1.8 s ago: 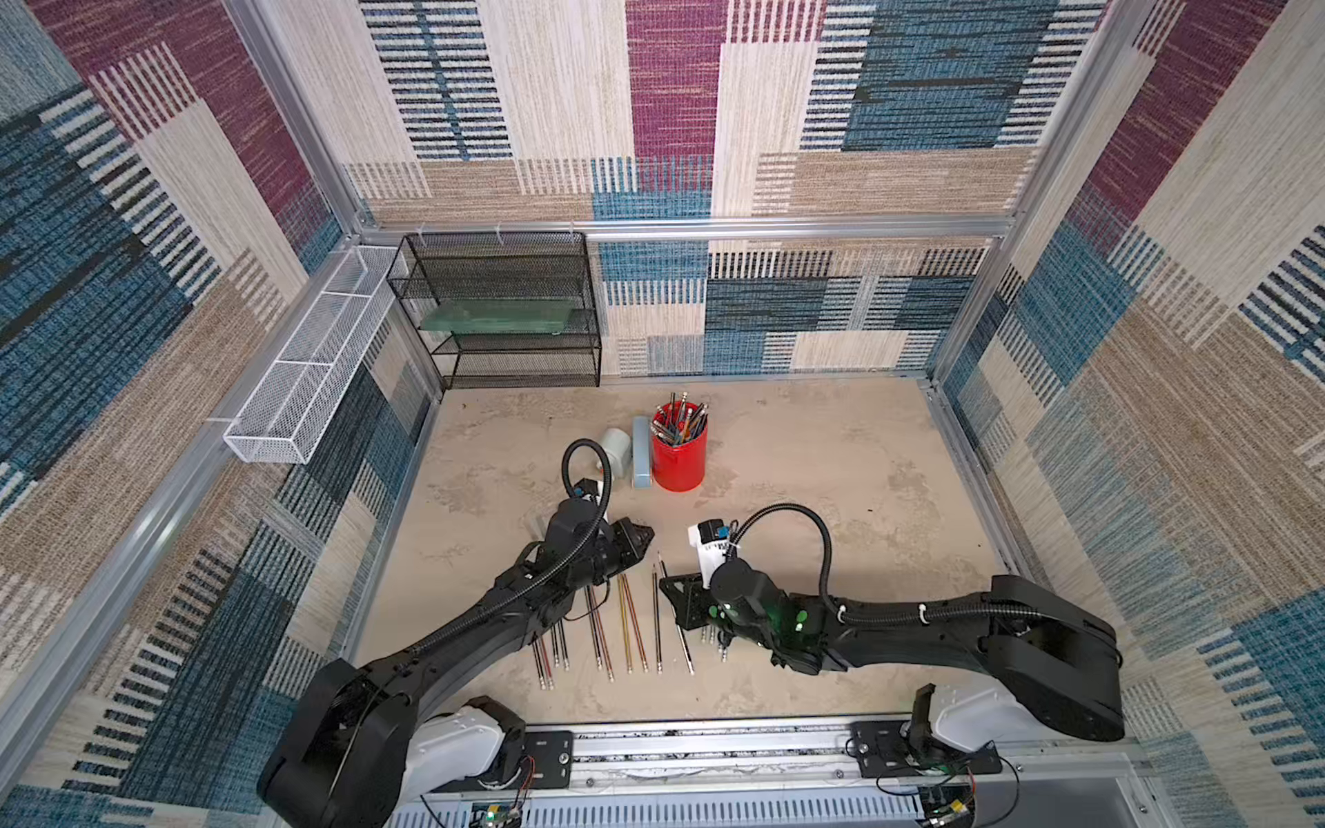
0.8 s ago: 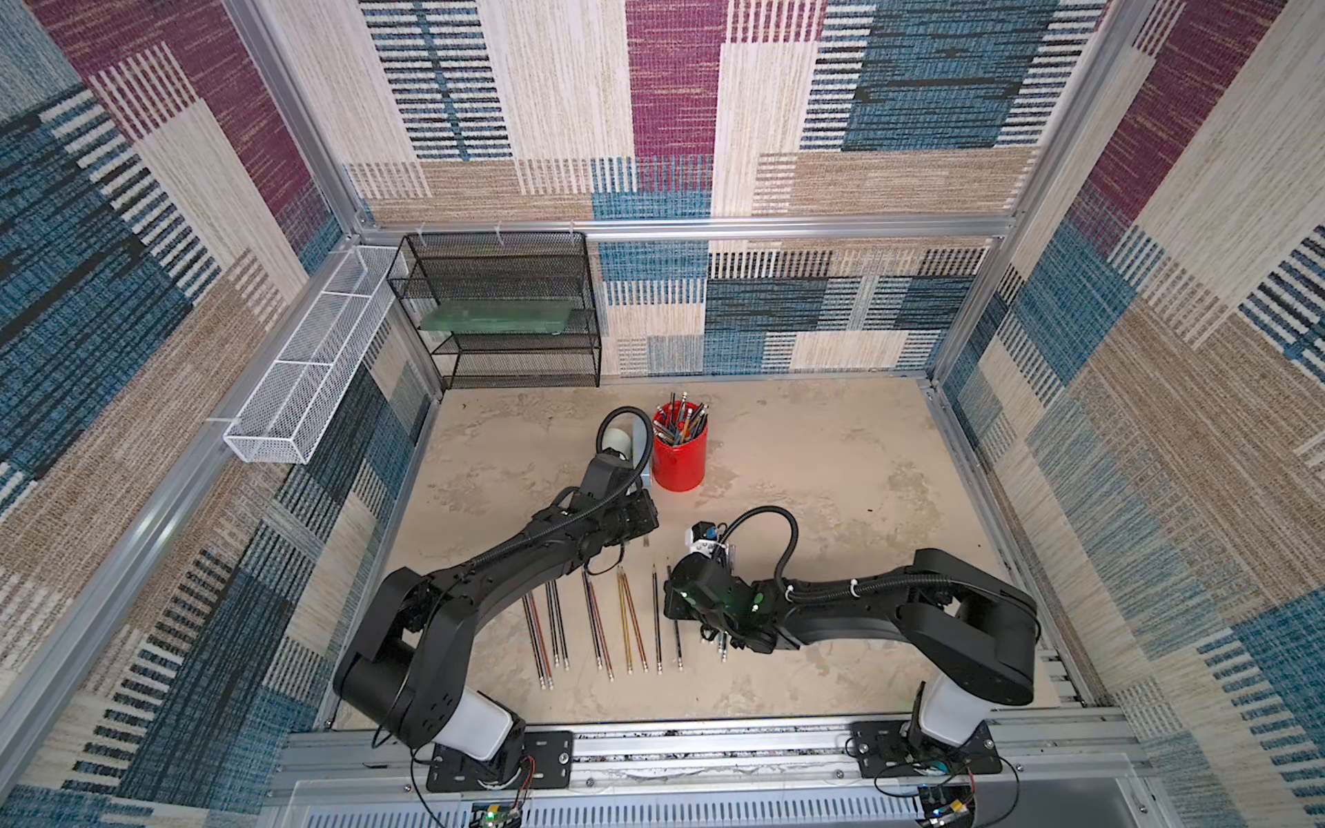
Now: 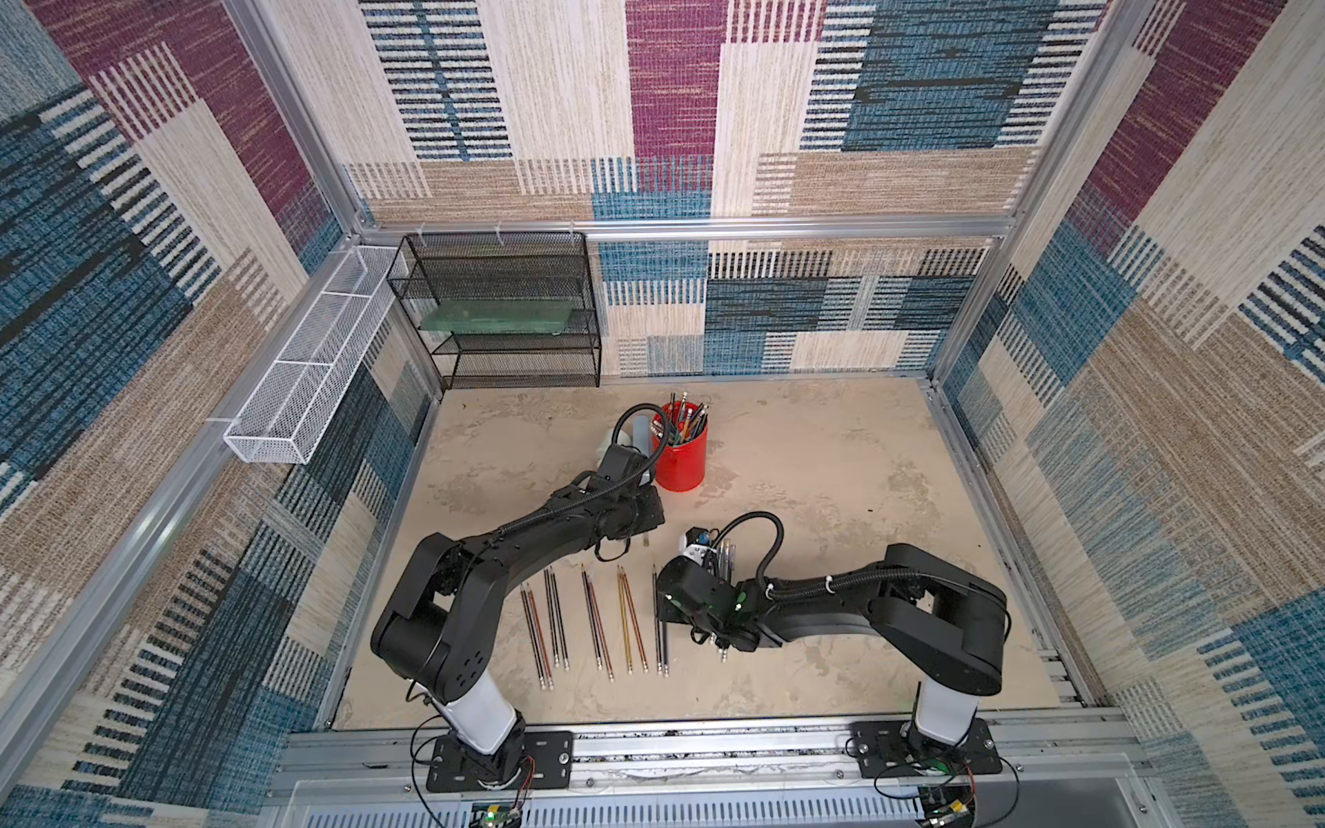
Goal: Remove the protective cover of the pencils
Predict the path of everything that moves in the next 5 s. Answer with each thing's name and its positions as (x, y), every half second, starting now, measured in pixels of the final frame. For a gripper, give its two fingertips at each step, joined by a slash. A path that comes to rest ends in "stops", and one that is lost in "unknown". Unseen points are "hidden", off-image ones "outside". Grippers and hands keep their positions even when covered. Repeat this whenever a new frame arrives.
robot's left gripper: (654, 515)/(658, 514) (652, 517)/(657, 516) (651, 516)/(655, 515) (652, 514)/(656, 513) (653, 520)/(658, 520) (657, 531)/(661, 531) (655, 534)/(660, 533) (652, 534)/(662, 533) (657, 527)/(661, 527) (611, 533)/(629, 529) (573, 551)/(596, 544)
robot's right gripper: (661, 592)/(668, 593) (651, 592)/(671, 592) (675, 568)/(720, 573) (705, 558)/(752, 567) (715, 561)/(756, 570) (714, 566)/(748, 572) (710, 564)/(742, 570) (707, 563)/(739, 568) (706, 563)/(738, 568) (687, 565)/(709, 567) (695, 576)/(716, 577)

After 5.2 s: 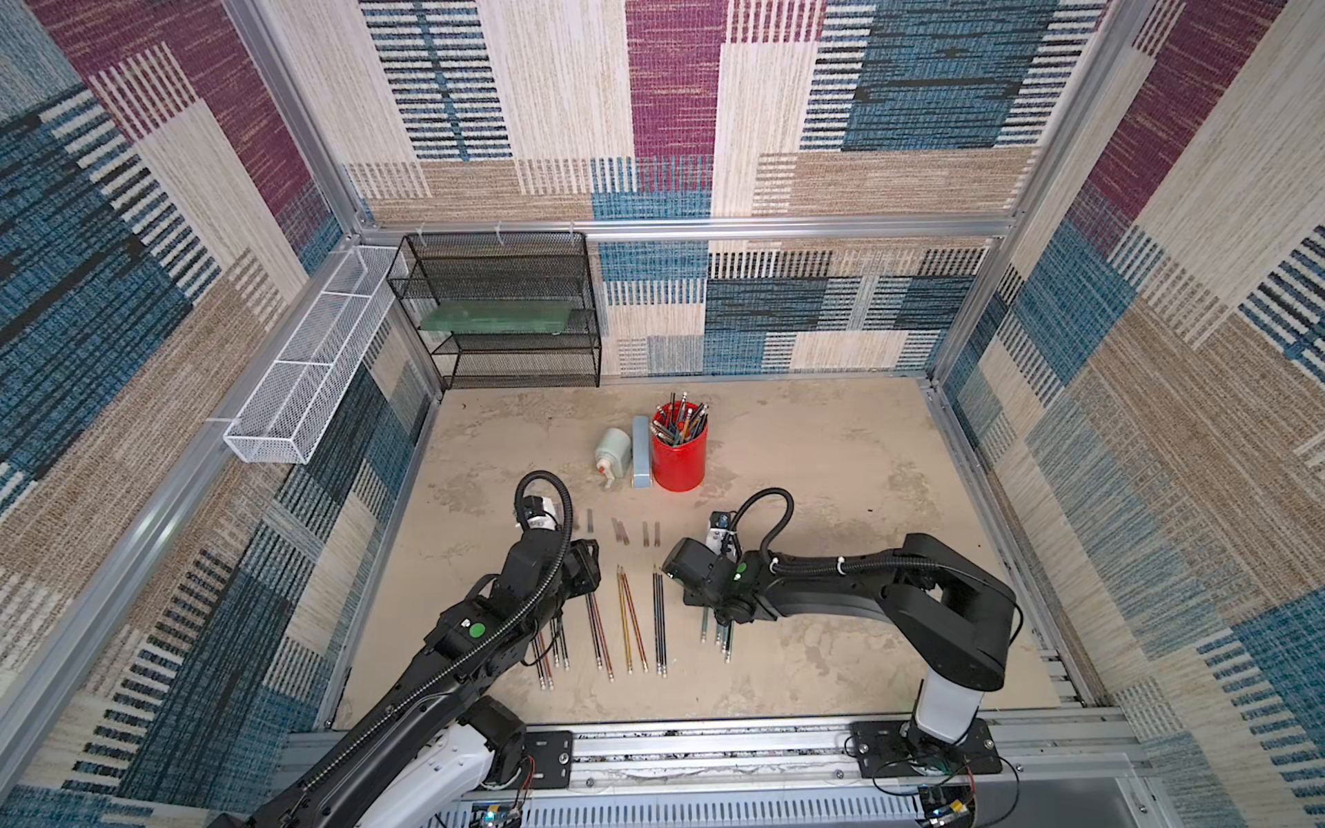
green pencil: (706, 590) (704, 590) (702, 590) (700, 591) (696, 593) (692, 595) (687, 597) (681, 600) (677, 603) stops
robot's left gripper: (573, 552)/(596, 544) (573, 552)/(600, 543) (571, 554)/(605, 541) (574, 553)/(607, 542) (613, 549)/(642, 541) (658, 544)/(680, 537) (664, 536)/(678, 532) (669, 534)/(673, 532) (669, 534)/(672, 533) (662, 537)/(666, 536) (657, 543)/(661, 542)
robot's right gripper: (696, 577)/(716, 578) (697, 580)/(708, 581) (695, 579)/(701, 579) (693, 579)/(696, 579) (696, 577)/(700, 576) (690, 573)/(693, 572) (679, 578)/(682, 577) (672, 578)/(675, 577) (671, 579)/(674, 578) (666, 584)/(669, 583) (664, 590)/(667, 589)

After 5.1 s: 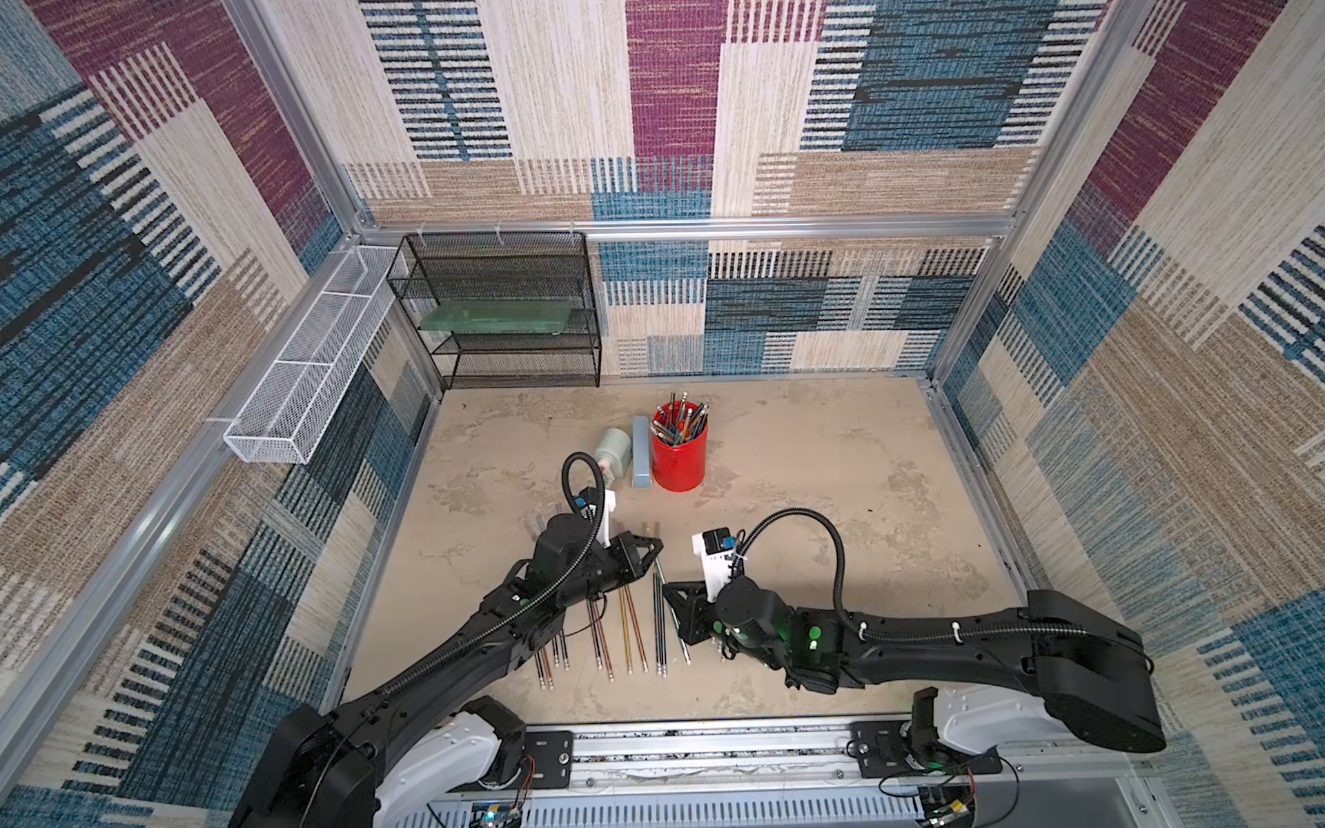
translucent yellow pencil cap: (656, 557) (657, 553) (658, 550) (658, 546) (657, 547) (653, 545) (646, 539) (636, 536) hidden hidden hidden
robot's left gripper: (656, 544)/(659, 542) (644, 536)/(647, 534) (649, 531)/(652, 529) (659, 535)/(663, 534) (659, 533)/(662, 531) (652, 534)/(655, 532) (646, 532)/(649, 531) (629, 534)/(633, 533) stops
robot's right gripper: (664, 590)/(666, 590) (657, 598)/(657, 598) (658, 578)/(677, 573) (652, 575)/(671, 570) (658, 576)/(658, 576) (653, 594)/(656, 593) (657, 604)/(660, 602) (680, 592)/(683, 592) (683, 607)/(686, 608) stops

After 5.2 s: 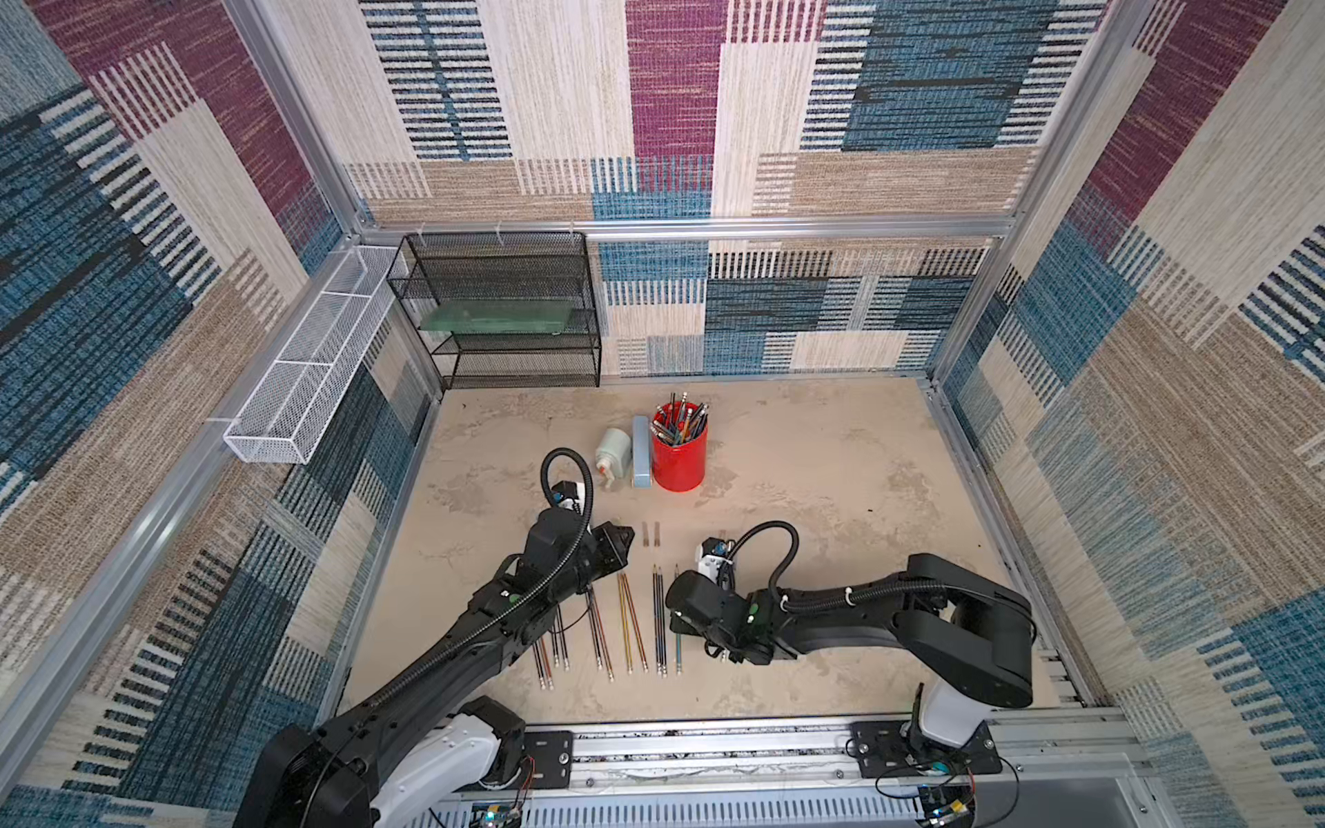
robot's left gripper: (629, 533)/(633, 532) (641, 533)/(644, 531) (658, 532)/(662, 531) (698, 536)/(702, 535) (692, 546)/(697, 545) (684, 547)/(689, 547) (685, 548)/(689, 548) (684, 548)/(689, 548) (683, 547)/(692, 547) (682, 543)/(694, 543) (668, 541)/(684, 540)
robot's right gripper: (678, 602)/(685, 603) (683, 604)/(690, 604) (682, 593)/(694, 594) (723, 586)/(738, 589) (727, 584)/(742, 589) (726, 586)/(741, 590) (726, 586)/(741, 590) (726, 587)/(741, 591) (721, 583)/(736, 586) (715, 577)/(730, 580) (711, 578)/(722, 580)

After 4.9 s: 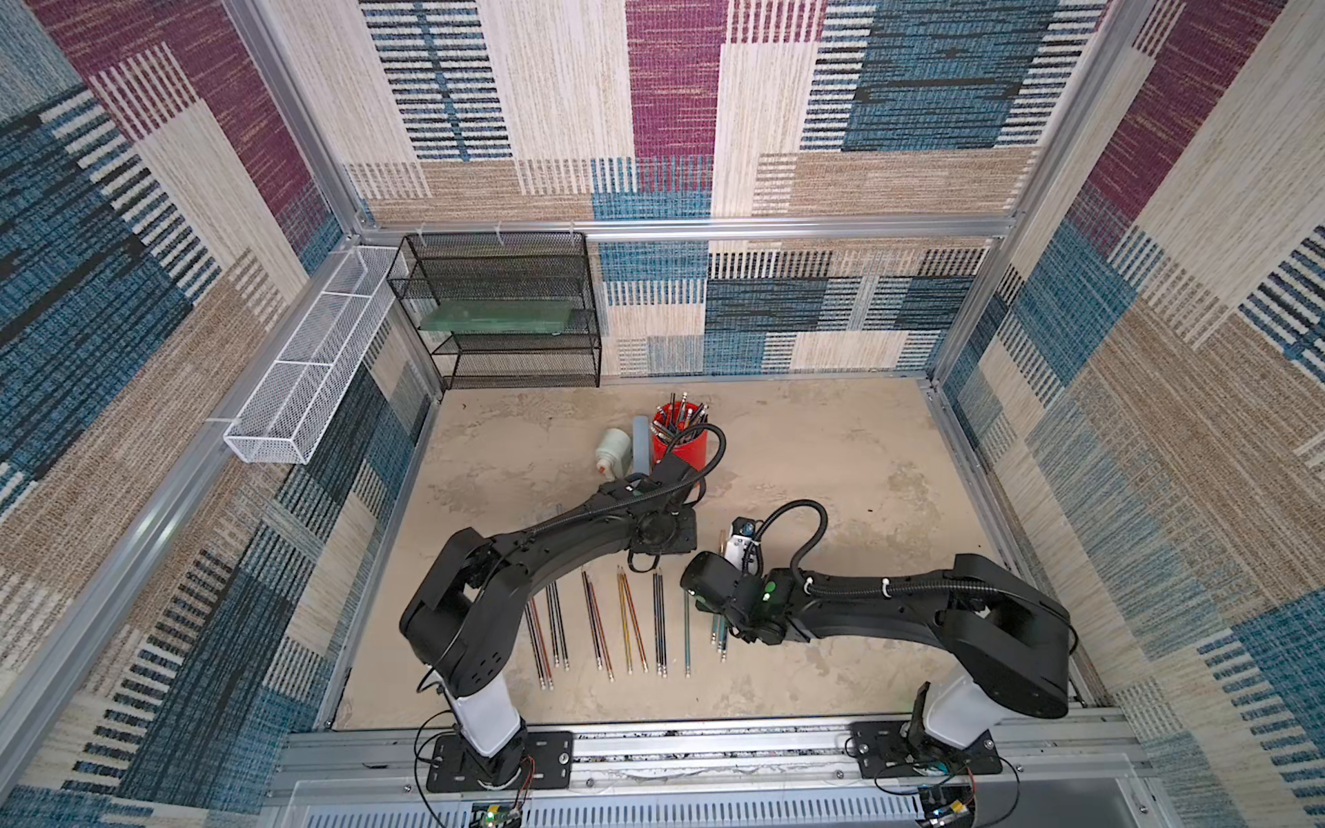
green pencil: (716, 590) (716, 590) (716, 590) (712, 590) (711, 590) (711, 591) (712, 592) (714, 598) (703, 597) (695, 602) (691, 602)
translucent pale pencil cap: (720, 540) hidden hidden hidden hidden hidden hidden (705, 548) (691, 547) (681, 550) (679, 549)
robot's left gripper: (674, 541)/(688, 541) (654, 541)/(672, 538) (638, 542)/(658, 538) (633, 542)/(653, 537) (626, 544)/(649, 537) (613, 548)/(642, 537) (606, 544)/(636, 533) (644, 547)/(669, 538) (666, 543)/(685, 535) (676, 539)/(686, 535) (679, 538)/(684, 536)
robot's right gripper: (711, 578)/(722, 579) (717, 579)/(728, 580) (714, 576)/(724, 577) (711, 577)/(719, 578) (709, 574)/(716, 574) (710, 574)/(714, 574) (706, 575)/(710, 575) (710, 574)/(713, 574) (696, 574)/(699, 573) (686, 578)/(689, 577) (682, 576)/(685, 576)

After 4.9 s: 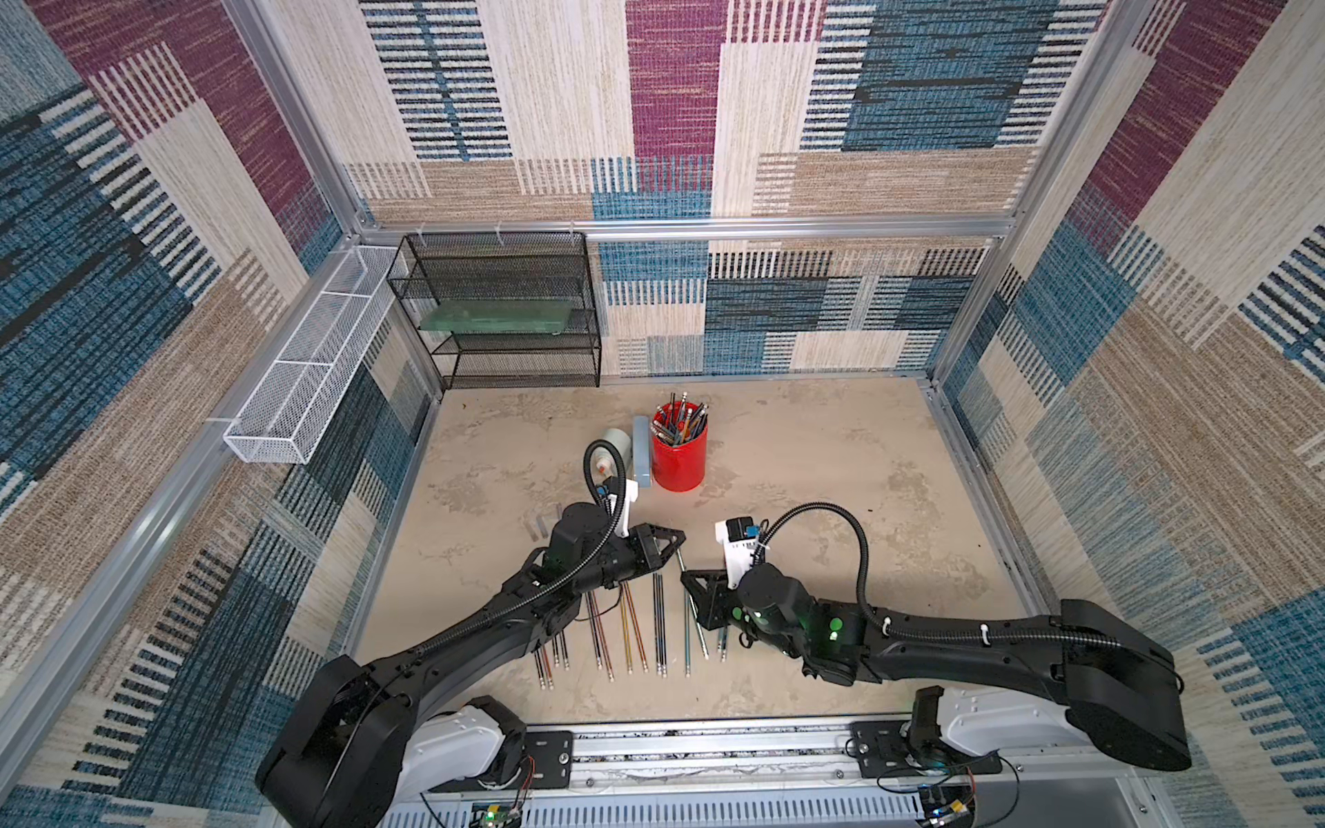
robot's right gripper: (683, 576)/(686, 575) (678, 578)/(686, 576) (675, 575)/(681, 574) (675, 577)/(678, 576) (673, 589)/(676, 588) (678, 593)/(681, 593) (693, 589)/(696, 589) (702, 597)/(705, 598) (699, 601)/(703, 602) (695, 600)/(704, 602) (698, 587)/(708, 589)

